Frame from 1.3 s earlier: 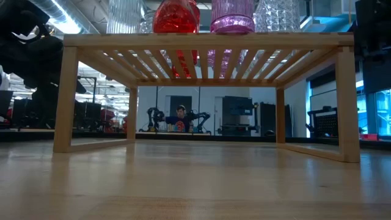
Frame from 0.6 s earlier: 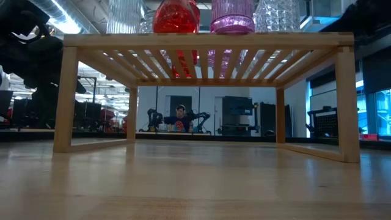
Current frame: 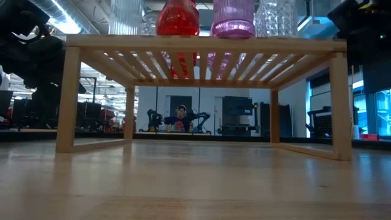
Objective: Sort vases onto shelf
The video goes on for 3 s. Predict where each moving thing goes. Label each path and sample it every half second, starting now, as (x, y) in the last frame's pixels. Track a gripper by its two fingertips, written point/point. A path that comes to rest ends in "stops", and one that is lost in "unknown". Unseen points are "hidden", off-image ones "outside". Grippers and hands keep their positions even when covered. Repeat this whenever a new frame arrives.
right gripper: (327, 16)/(332, 37) (320, 30)/(327, 38) (306, 125)/(312, 130) stops

